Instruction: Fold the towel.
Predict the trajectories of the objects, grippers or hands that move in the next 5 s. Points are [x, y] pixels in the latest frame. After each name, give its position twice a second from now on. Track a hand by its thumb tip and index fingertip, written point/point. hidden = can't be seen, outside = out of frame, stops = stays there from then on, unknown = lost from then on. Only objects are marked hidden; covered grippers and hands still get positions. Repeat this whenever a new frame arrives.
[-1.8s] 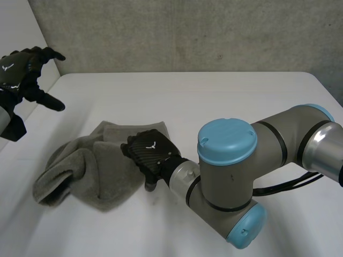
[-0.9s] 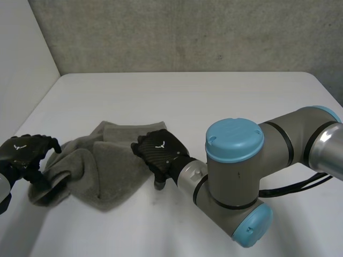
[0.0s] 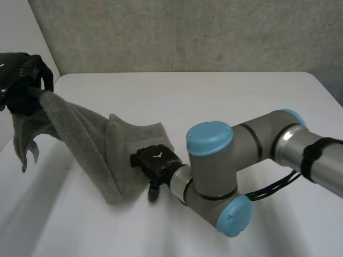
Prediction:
gray towel: [94, 146] [93, 143] [93, 145] [93, 147] [93, 149] [92, 151] [102, 136] [129, 95] [155, 54] [170, 55] [165, 119]
left robot hand: [40, 106]/[49, 92] [44, 102]/[56, 88] [46, 104]/[58, 90] [47, 105]/[59, 92] [48, 107]/[61, 94] [50, 112]/[62, 99] [51, 115]/[63, 102] outside outside outside outside
right robot hand: [152, 200]/[133, 163] [146, 178]/[133, 160] [154, 174]/[141, 152] [162, 169]/[148, 145] [170, 165]/[155, 137] [164, 159]/[153, 140] [160, 155]/[151, 141] outside outside outside outside

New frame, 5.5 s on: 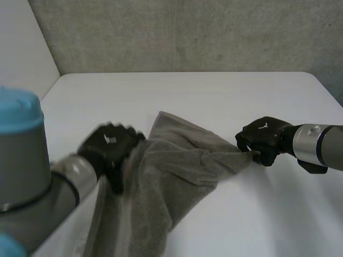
gray towel: [160, 183] [159, 183] [159, 183] [160, 177] [169, 151] [177, 125] [184, 117] [186, 129] [184, 126] [176, 128] [172, 132]
left robot hand: [118, 192]/[143, 139] [127, 172]/[144, 139] [135, 155]/[144, 139] [134, 148]/[140, 140] [125, 141]/[131, 135] [116, 134]/[122, 129] [109, 140]/[115, 135] [105, 148]/[112, 142] [90, 120]/[98, 113] [78, 93]/[84, 86] [85, 117]/[93, 98]
right robot hand: [261, 162]/[244, 151] [261, 164]/[242, 151] [260, 164]/[241, 150] [259, 159]/[242, 145] [257, 149]/[241, 135] [255, 139]/[240, 124] [254, 148]/[239, 133] [254, 169]/[242, 147] [251, 171]/[243, 132] [231, 176]/[224, 132] [238, 177]/[226, 141]

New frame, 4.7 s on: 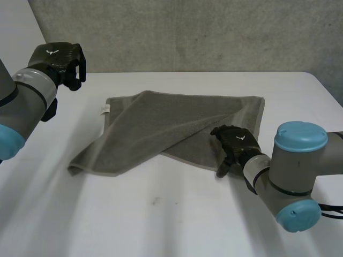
gray towel: [172, 132] [172, 132] [172, 132] [171, 130] [172, 129] [183, 132] [185, 133] [192, 134] [201, 146] [203, 158] [203, 154]
left robot hand: [76, 88]/[83, 80] [92, 135]/[100, 110] [95, 157]/[107, 118] [94, 160]/[107, 120] [91, 170]/[105, 130] [85, 183]/[101, 149] [92, 175]/[104, 151] [77, 155]/[87, 142] [58, 152]/[70, 136] [74, 152]/[85, 135] [86, 146]/[97, 119]
right robot hand: [220, 176]/[212, 133] [250, 177]/[236, 147] [244, 181]/[236, 159] [256, 158]/[248, 140] [281, 134]/[271, 117] [305, 136]/[295, 119] [304, 139]/[294, 122] [322, 143]/[309, 125] [337, 164]/[321, 146] [333, 176]/[318, 157] [323, 175]/[309, 155]

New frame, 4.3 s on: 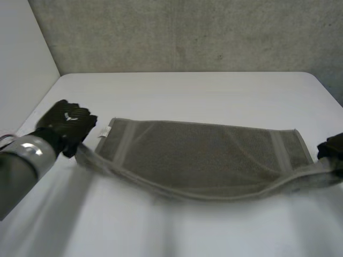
gray towel: [203, 160] [203, 156] [203, 152] [203, 148] [231, 151] [247, 157] [231, 157] [229, 157] [229, 157] [226, 158] [205, 157]
left robot hand: [70, 155]/[80, 142] [81, 148]/[92, 125] [93, 141]/[104, 109] [105, 134]/[116, 93] [104, 129]/[113, 84] [102, 123]/[111, 76] [107, 129]/[118, 81] [144, 137]/[158, 90] [196, 152]/[211, 107] [178, 176]/[185, 135] [153, 165]/[155, 117]
right robot hand: [337, 177]/[322, 158] [327, 175]/[313, 156] [317, 174]/[304, 154] [307, 172]/[295, 152] [324, 143]/[314, 126] [274, 130]/[262, 115] [225, 174]/[209, 149] [280, 188]/[260, 145] [280, 193]/[260, 149] [285, 185]/[269, 159] [204, 162]/[190, 144]

